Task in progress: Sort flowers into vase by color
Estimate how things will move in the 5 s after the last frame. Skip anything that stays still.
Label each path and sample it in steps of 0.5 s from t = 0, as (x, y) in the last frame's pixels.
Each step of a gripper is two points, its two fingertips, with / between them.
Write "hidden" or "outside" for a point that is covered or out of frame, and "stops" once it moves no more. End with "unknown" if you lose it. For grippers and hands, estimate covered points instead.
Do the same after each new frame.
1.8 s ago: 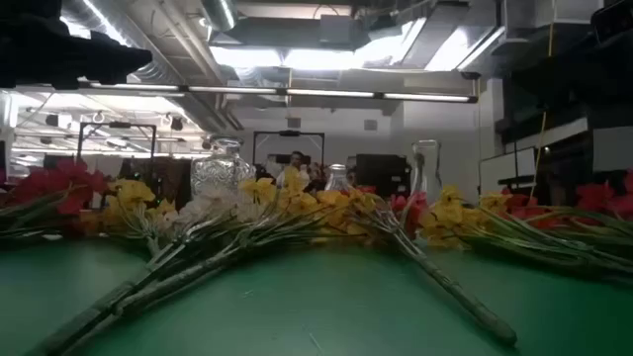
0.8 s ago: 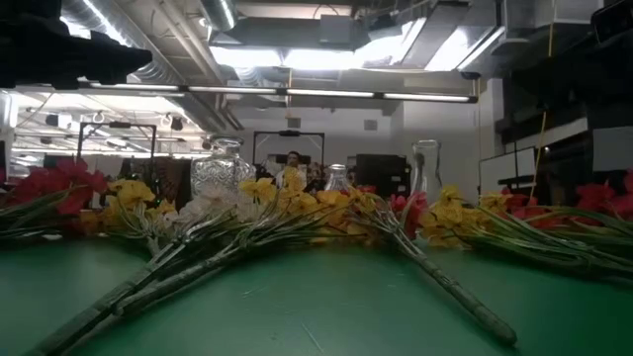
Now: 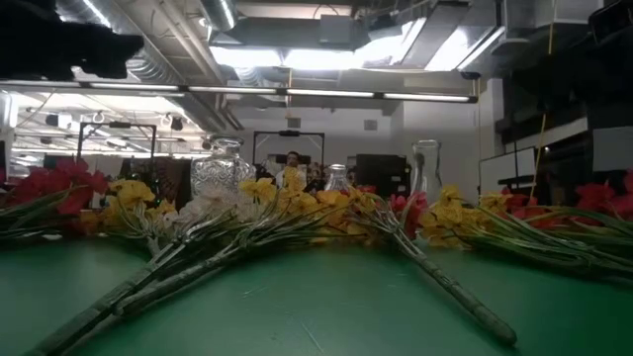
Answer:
robot's left gripper: (140, 42)/(111, 34) outside outside outside outside outside (161, 26)/outside (47, 46)/outside outside outside (100, 44)/(7, 23)
robot's right gripper: (540, 54)/(515, 69) (547, 10)/(519, 38) (545, 12)/(518, 42) (533, 19)/(511, 48) (522, 30)/(506, 57) (522, 31)/(506, 58) (521, 40)/(505, 66) (521, 44)/(505, 70) (520, 61)/(505, 84) stops

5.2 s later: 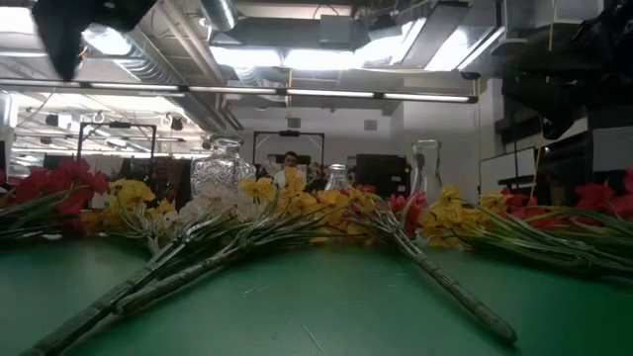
red flower bunch: (28, 205) (28, 205) (28, 205) (30, 205) (42, 209) (84, 152) (129, 62) (220, 22) (275, 13) (312, 16) (326, 22)
robot's left gripper: (62, 78)/outside (20, 148)/outside (11, 231)/outside (0, 258)/outside (30, 243)/(24, 244) (113, 155)/(109, 156) (201, 51)/(198, 52) (256, 30)/(254, 32) outside (341, 7)/(339, 9) (340, 18)/(339, 20)
robot's right gripper: (519, 61)/(505, 86) (516, 63)/(503, 88) (516, 63)/(503, 88) (516, 63)/(503, 88) (517, 62)/(504, 87) (517, 60)/(504, 86) (518, 39)/(504, 68) (522, 5)/(507, 40) outside/(474, 12) outside outside/(371, 21)

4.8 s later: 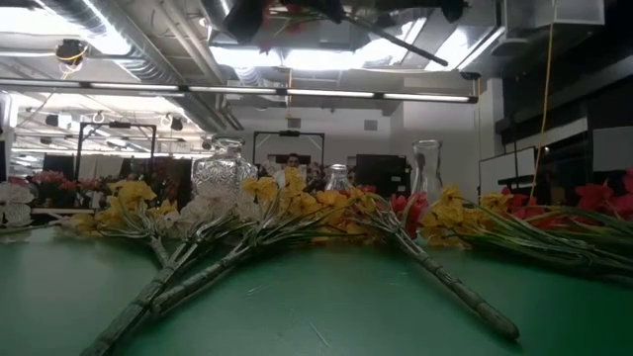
red flower bunch: (326, 22) (326, 22) (326, 23) (328, 24) (329, 24) (331, 24) (333, 23) (337, 19) (341, 16) (336, 21) (334, 16)
robot's left gripper: (340, 17)/(339, 19) (340, 18)/(339, 20) (340, 21)/(339, 23) (342, 21)/(341, 23) (342, 20)/(341, 21) (342, 18)/(341, 19) (342, 18)/(341, 20) (346, 8)/(342, 15) outside/(340, 11) outside outside
robot's right gripper: outside outside/(368, 19) outside/(364, 26) (341, 1)/(355, 32) (340, 7)/(354, 37) (341, 11)/(350, 33) (347, 21)/(347, 23) (347, 20)/(347, 20) (346, 18)/(346, 19) (347, 33)/(347, 34) (327, 0)/(327, 0)

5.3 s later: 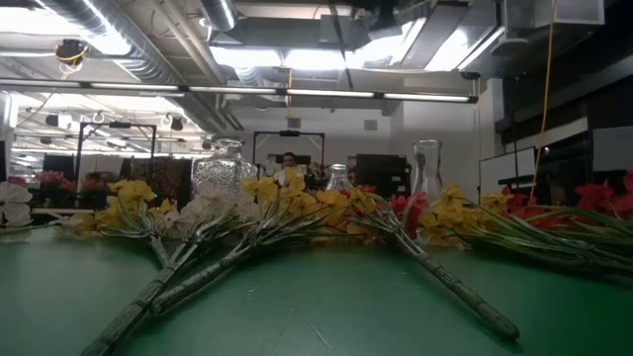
red flower bunch: (334, 12) (353, 20) (346, 38) (344, 49) (339, 62) (334, 77) (330, 93) (328, 125) (320, 124) stops
robot's right gripper: outside (356, 11)/(356, 11) (343, 57)/(344, 57) (344, 71)/(344, 71) (342, 77)/(342, 77) (337, 94)/(337, 95) (336, 101)/(337, 102) (336, 102)/(337, 110) (341, 90)/(342, 98) (372, 71)/(373, 81) (404, 22)/(404, 43)

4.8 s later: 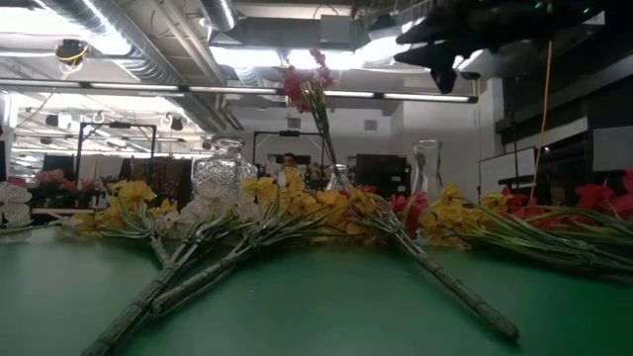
red flower bunch: (408, 237) (408, 237) (408, 237) (408, 237) (408, 237) (408, 237) (408, 237) (408, 239) (412, 239) (399, 211) (381, 137)
white flower bunch: (184, 251) (184, 251) (184, 251) (184, 251) (184, 251) (184, 251) (184, 251) (181, 251) (176, 251) (165, 250) (155, 249)
yellow flower bunch: (268, 232) (268, 232) (268, 232) (268, 232) (268, 232) (268, 232) (268, 232) (265, 232) (257, 233) (240, 233) (231, 234)
robot's right gripper: (395, 32)/(394, 49) (419, 16)/(424, 43) (392, 83)/(406, 108) (396, 85)/(418, 104) (405, 78)/(427, 102) (416, 175)/(469, 204) (371, 196)/(433, 223) (368, 226)/(431, 248) (403, 248)/(424, 253) (402, 235)/(404, 236) (401, 145)/(403, 145)

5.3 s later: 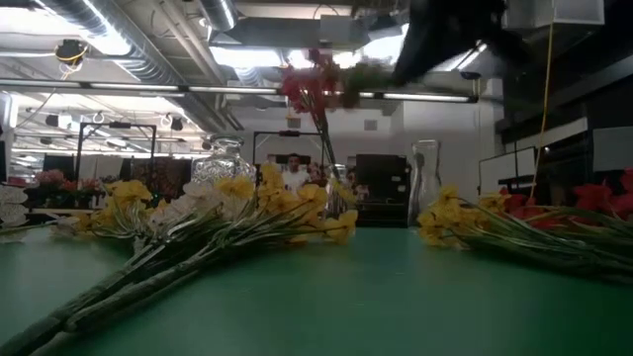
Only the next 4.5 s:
robot's right gripper: (396, 75)/(396, 75) outside outside outside outside outside outside outside outside outside

